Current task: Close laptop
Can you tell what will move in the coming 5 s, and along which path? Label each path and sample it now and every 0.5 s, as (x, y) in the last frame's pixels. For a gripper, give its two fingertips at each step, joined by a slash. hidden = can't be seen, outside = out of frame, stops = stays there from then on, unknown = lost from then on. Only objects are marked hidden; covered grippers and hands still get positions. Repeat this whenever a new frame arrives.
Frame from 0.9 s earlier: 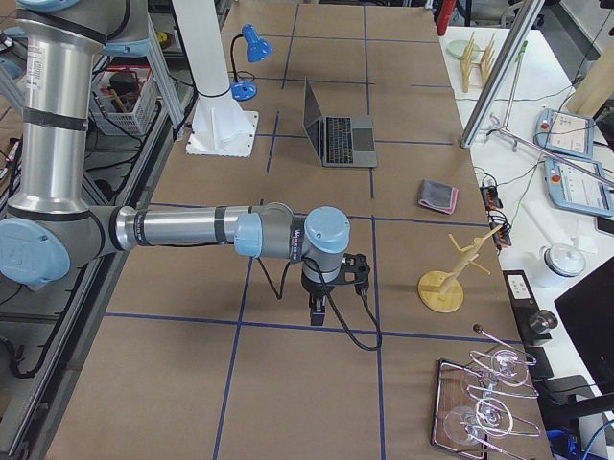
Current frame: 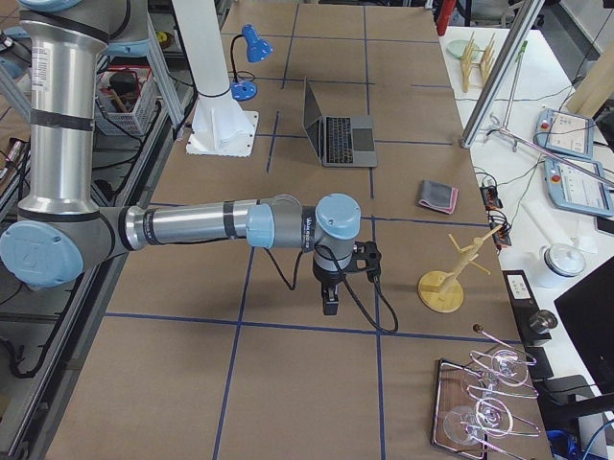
left gripper: (330, 314)/(330, 312) (332, 292)/(332, 290) (333, 269)/(333, 267) (328, 239)/(328, 237) (312, 214)/(313, 212) (293, 193)/(294, 191) (279, 175)/(282, 173) (278, 162)/(280, 161) (276, 150)/(278, 149) (279, 141)/(282, 140) (290, 137)/(293, 136)
right gripper: outside outside (347, 15)/(349, 15) (341, 21)/(343, 21) (330, 36)/(332, 36) (319, 53)/(321, 53) (310, 66)/(312, 66) (305, 72)/(307, 72) (300, 77)/(302, 77) stops

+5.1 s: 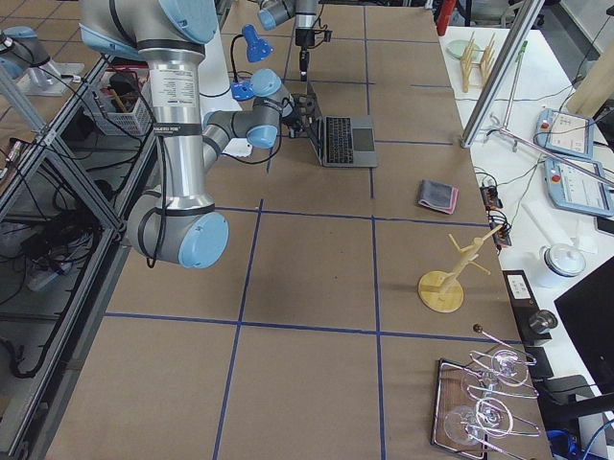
grey laptop: (339, 133) (342, 133) (344, 132) (347, 131) (348, 135) (348, 138) stops
left gripper: (292, 137)/(295, 136) (306, 135)/(309, 134) (321, 133)/(324, 132) (335, 131)/(338, 130) (351, 142)/(354, 141) (361, 148)/(364, 147) (367, 152)/(370, 151) (377, 185)/(379, 183) (386, 218)/(388, 216) (360, 258)/(361, 255) (333, 298)/(334, 295)
right gripper: (302, 80)/(305, 80) (316, 82)/(319, 82) (331, 84)/(333, 84) (345, 86)/(348, 86) (360, 97)/(363, 97) (367, 107)/(370, 107) (368, 114)/(370, 114) (369, 77)/(372, 77) (371, 40)/(373, 40) outside outside

